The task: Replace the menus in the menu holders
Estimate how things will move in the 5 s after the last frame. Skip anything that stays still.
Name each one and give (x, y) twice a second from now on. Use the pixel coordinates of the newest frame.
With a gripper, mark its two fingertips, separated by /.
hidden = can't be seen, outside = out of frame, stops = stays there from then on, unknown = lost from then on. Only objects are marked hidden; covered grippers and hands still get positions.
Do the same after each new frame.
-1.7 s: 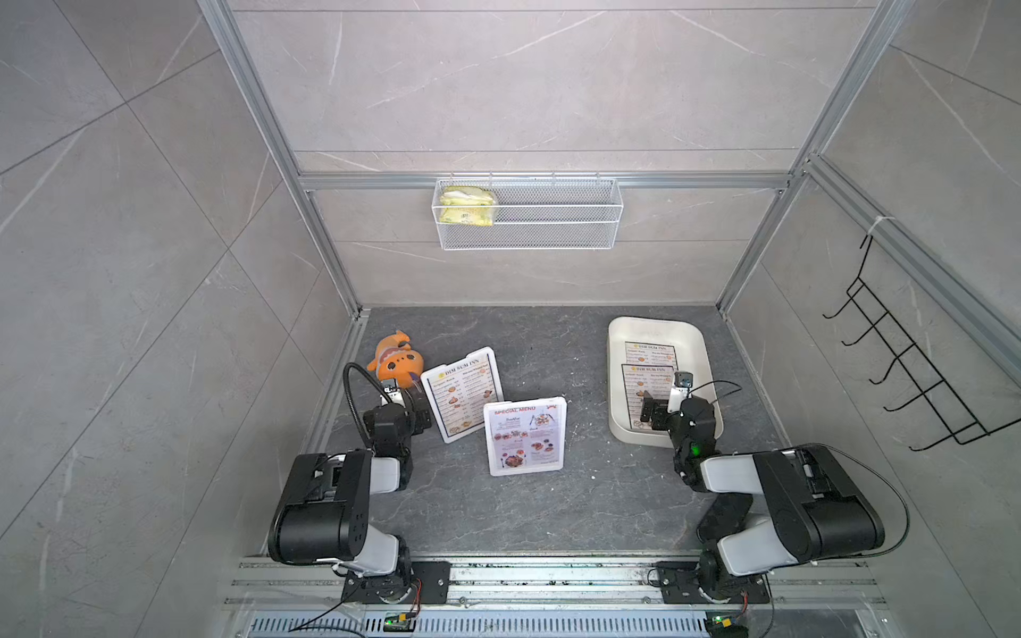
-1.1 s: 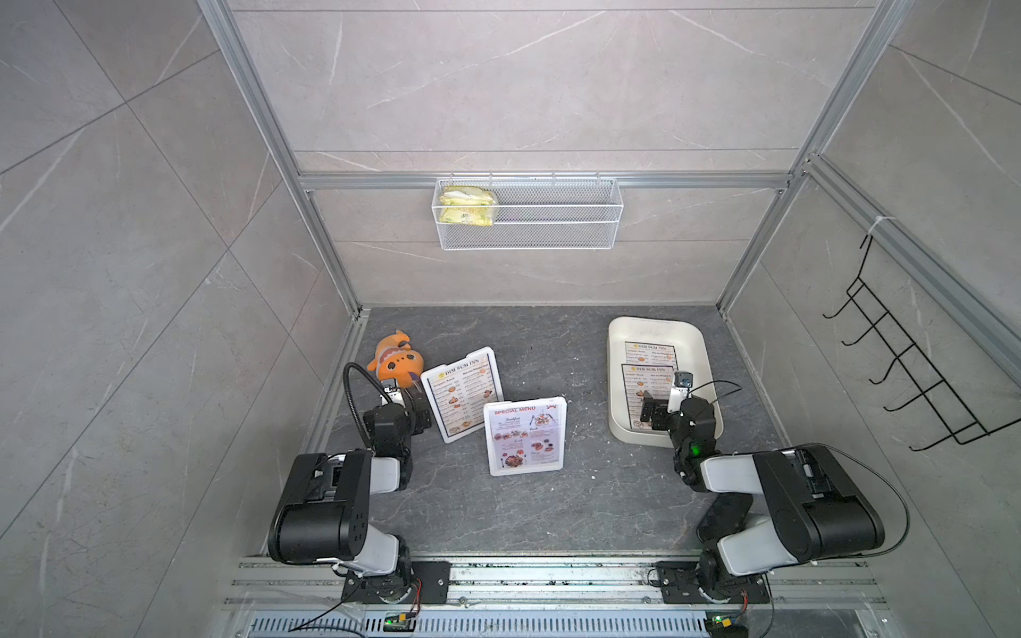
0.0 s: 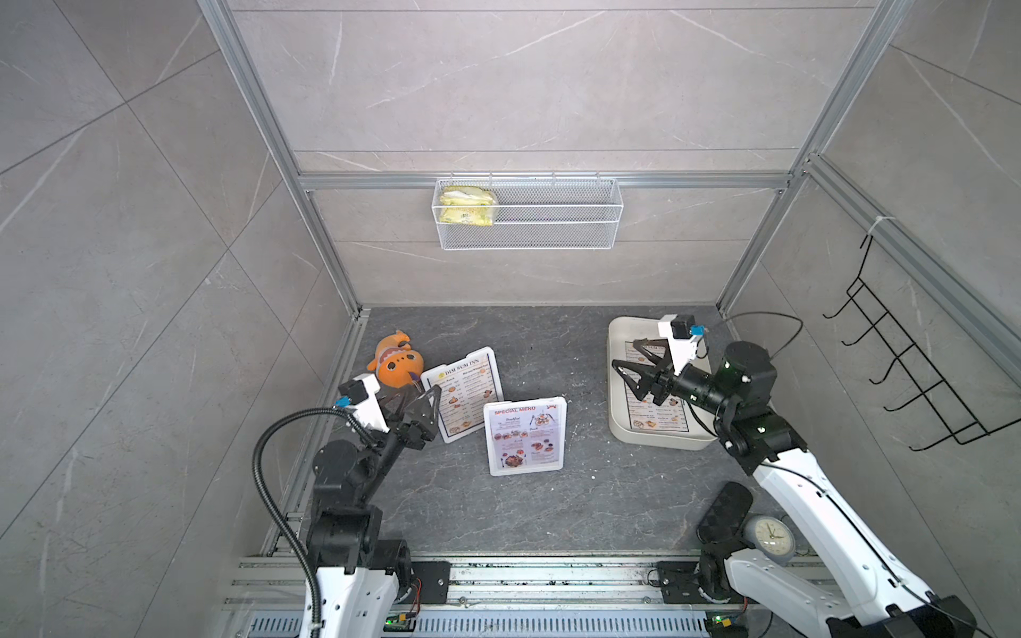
pink special menu sheet: (525, 437) (525, 437) (525, 437) (525, 437) (525, 437) (525, 437) (525, 437) (526, 418) (531, 379) (553, 313) (570, 323)
robot's left gripper: (413, 386)/(440, 387) (482, 418)/(507, 435) (474, 427)/(499, 441) stops
robot's right gripper: (612, 362)/(632, 343) (564, 399)/(567, 369) (544, 405)/(546, 390) (541, 406)/(543, 395) (541, 403)/(541, 397) (540, 400)/(541, 398) (540, 399)/(541, 399) (542, 383)/(542, 382) (553, 351)/(554, 350) (601, 279)/(602, 278) (579, 316)/(579, 316)

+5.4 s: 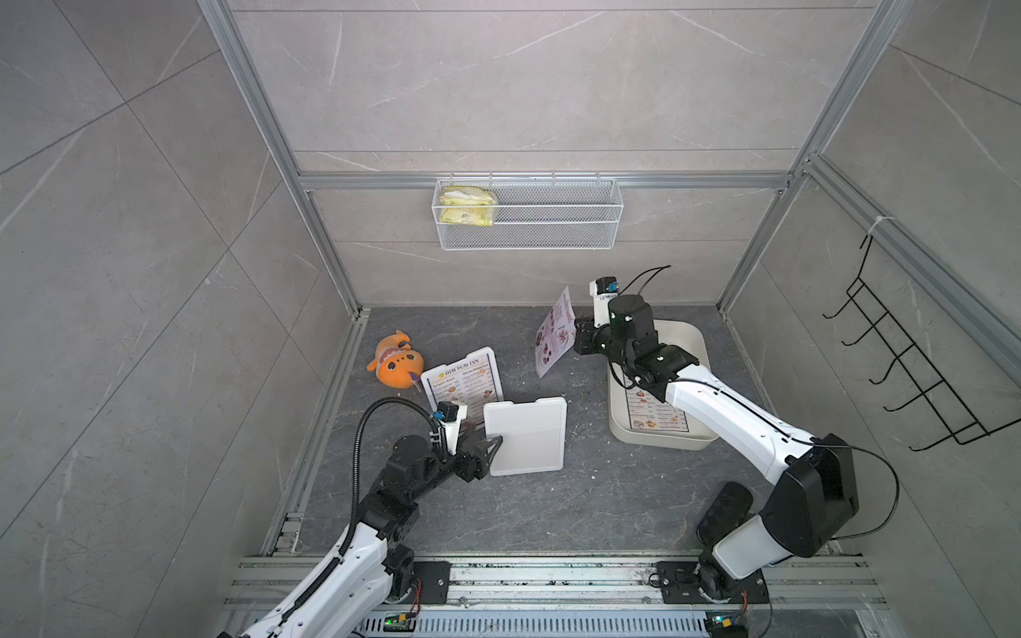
pink special menu sheet: (555, 332) (555, 365) (557, 372) (554, 375) hidden (554, 375) stops
white dim sum menu sheet: (654, 399) (654, 399) (654, 399) (654, 399) (654, 399) (654, 399) (654, 399) (653, 399) (646, 397) (634, 394) (629, 394)
robot's left gripper: (476, 426)/(501, 439) (472, 420)/(498, 433) (457, 407)/(485, 413) (517, 370)/(545, 379) (620, 365)/(655, 372) (624, 368)/(660, 372) (614, 369)/(650, 372) (614, 379)/(649, 382) (611, 381)/(646, 384) (608, 379)/(642, 381) (603, 375)/(637, 377)
robot's right gripper: (576, 321)/(577, 321) (588, 354)/(589, 354) (586, 362)/(599, 360) (614, 342)/(629, 342) (682, 376)/(692, 379) (673, 384)/(688, 388) (665, 380)/(683, 387) (664, 383)/(682, 392) (652, 380)/(670, 389) (639, 380)/(656, 388) (626, 382)/(642, 391)

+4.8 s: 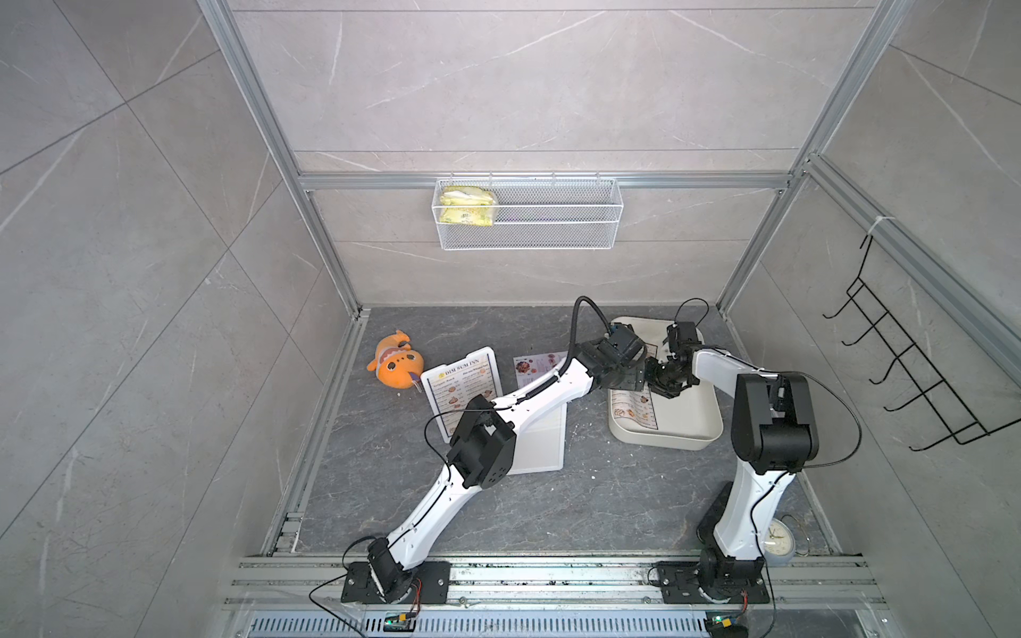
white dim sum menu sheet: (630, 394) (627, 394) (625, 394) (624, 394) (624, 394) (624, 394) (625, 391) (633, 372) (573, 335) (565, 342) (572, 352)
robot's left gripper: (604, 376)/(638, 378) (602, 373)/(637, 375) (605, 376)/(623, 377) (608, 377)/(617, 377) (610, 377)/(615, 377) (611, 372)/(616, 372) (615, 374)/(616, 374) (653, 356)/(654, 357) (562, 331)/(563, 332) (550, 342)/(551, 344) (544, 346)/(545, 347)
robot's right gripper: (634, 381)/(650, 390) (622, 382)/(637, 391) (621, 382)/(636, 391) (621, 383)/(636, 392) (621, 383)/(636, 392) (621, 384)/(636, 393) (626, 389)/(643, 398) (667, 343)/(700, 357) (640, 338)/(659, 335) (588, 361)/(592, 340) (580, 367)/(580, 349)

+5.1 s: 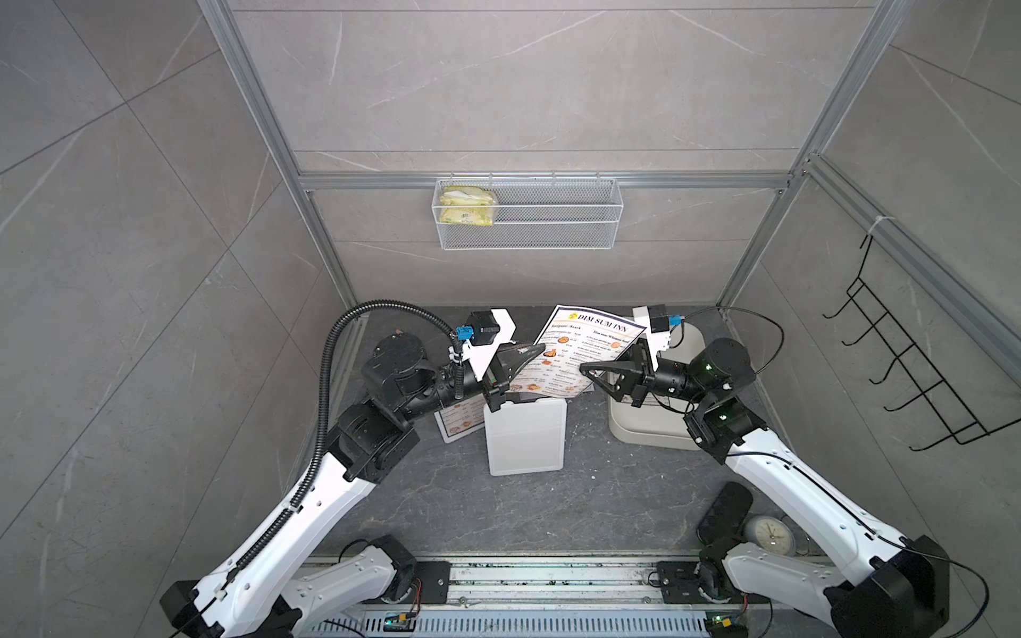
white dim sum menu sheet: (573, 352) (563, 343) (547, 349) (545, 348) (544, 348) stops
robot's left gripper: (543, 344)/(544, 346) (530, 331)/(531, 332) (516, 331)/(517, 333) (502, 322)/(518, 334) (501, 318)/(525, 342) (509, 326)/(520, 339) (514, 335)/(515, 336) (514, 341)/(515, 341) stops
robot's right gripper: (580, 366)/(581, 349) (581, 352)/(582, 349) (571, 351)/(571, 350) (565, 348)/(566, 348) (565, 357)/(565, 356) (563, 353)/(563, 352) stops

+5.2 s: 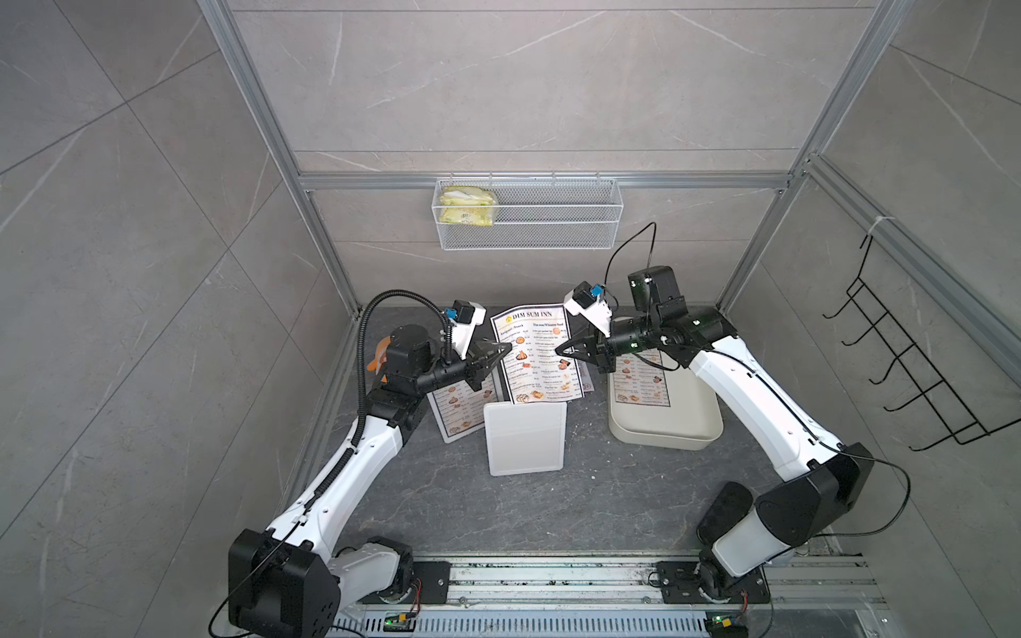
white dim sum menu sheet: (538, 354) (533, 357) (528, 357) (525, 357) (520, 360) (516, 363) (511, 366) (510, 369) (512, 371) (514, 376) (516, 378)
robot's left gripper: (510, 346)/(511, 347) (506, 350)/(507, 350) (501, 350)/(502, 351) (497, 350)/(499, 352) (486, 349)/(498, 357) (476, 345)/(495, 357) (466, 339)/(490, 352) (464, 340)/(488, 352) (462, 338)/(487, 349) stops
robot's right gripper: (557, 351)/(557, 351) (549, 354)/(549, 353) (544, 354)/(544, 354) (541, 354)/(541, 353) (536, 357)/(536, 357) (534, 359)/(534, 359) (533, 362)/(533, 362) (530, 366)/(530, 366) (532, 367)/(532, 366) (536, 373)/(536, 372) (539, 374)/(540, 372)

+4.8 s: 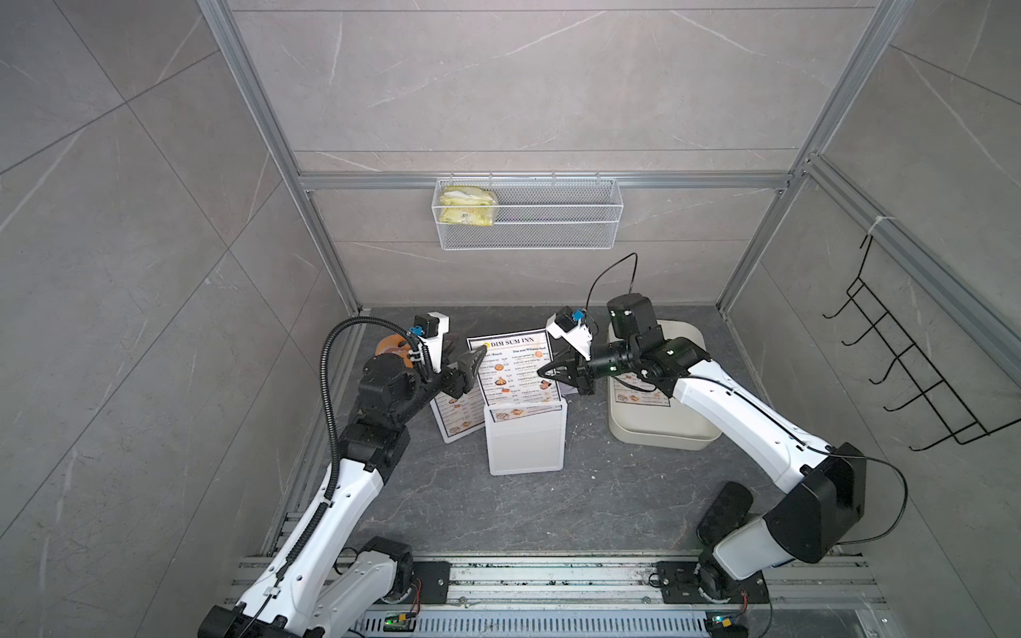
robot's left gripper: (459, 338)/(484, 348) (451, 335)/(485, 349) (444, 334)/(482, 346) (439, 335)/(478, 344) (442, 337)/(480, 345) (442, 339)/(480, 347) (444, 344)/(480, 351) (466, 362)/(490, 364) (494, 360)/(504, 359) (513, 363)/(516, 364) (502, 364)/(505, 365)
robot's right gripper: (538, 373)/(539, 372) (540, 376)/(541, 374) (545, 380)/(547, 377) (547, 379)/(550, 372) (548, 378)/(548, 378) (552, 386)/(552, 384) (557, 380)/(564, 369) (547, 358)/(557, 350) (552, 357)/(562, 350) stops

